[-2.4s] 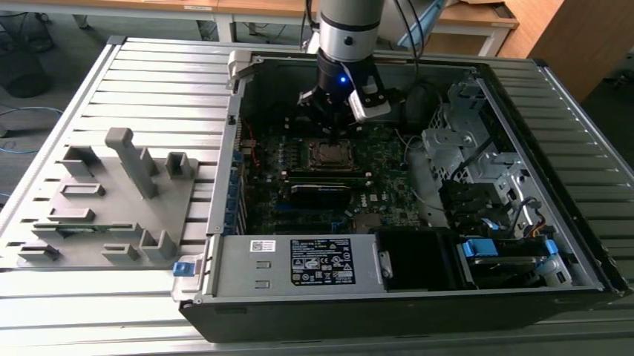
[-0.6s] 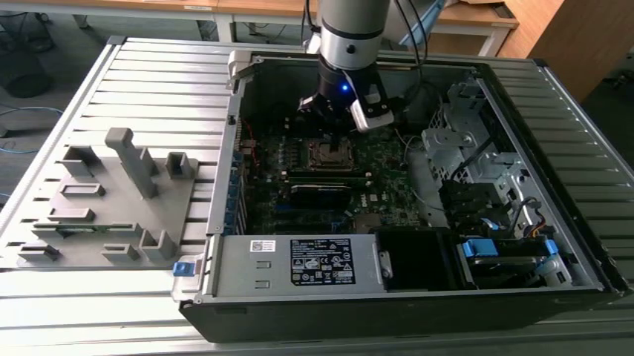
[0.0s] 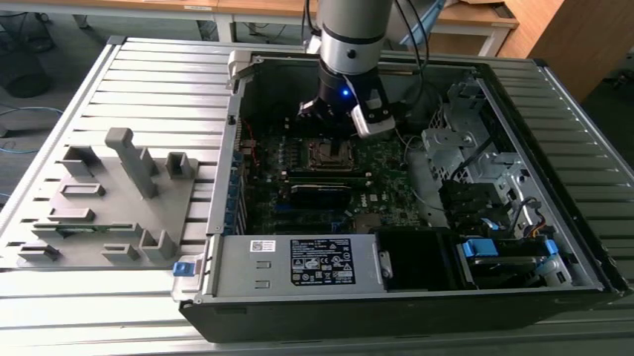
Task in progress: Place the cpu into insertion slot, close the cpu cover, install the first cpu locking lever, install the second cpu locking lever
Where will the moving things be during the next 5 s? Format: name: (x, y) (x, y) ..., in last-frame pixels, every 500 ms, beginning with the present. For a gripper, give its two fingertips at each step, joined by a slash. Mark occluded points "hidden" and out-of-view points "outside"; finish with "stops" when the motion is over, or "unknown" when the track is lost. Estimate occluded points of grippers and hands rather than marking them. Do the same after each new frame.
gripper: (338, 152)/(338, 152) (339, 156)/(338, 156) (338, 157)/(338, 157) (334, 158)/(334, 158) (331, 161)/(330, 161) (330, 164)/(330, 164) (330, 164)/(330, 164) (326, 165)/(326, 165) (323, 167)/(323, 167) stops

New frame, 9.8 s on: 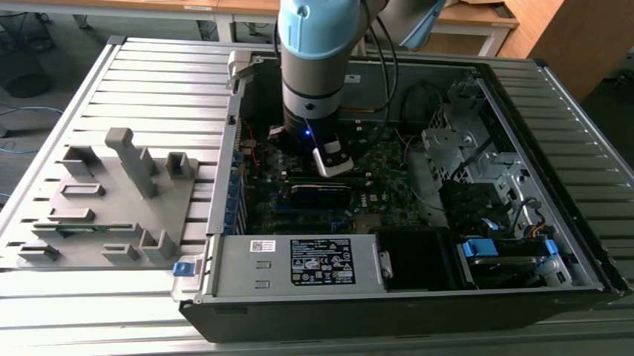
gripper: (312, 166)/(311, 166) (311, 166)/(311, 166) (311, 164)/(311, 164) (312, 162)/(311, 162) (312, 159)/(311, 159) (312, 164)/(312, 164) (315, 164)/(315, 164) (323, 164)/(323, 164) (330, 163)/(330, 163) (333, 158)/(332, 158) (333, 154)/(333, 154)

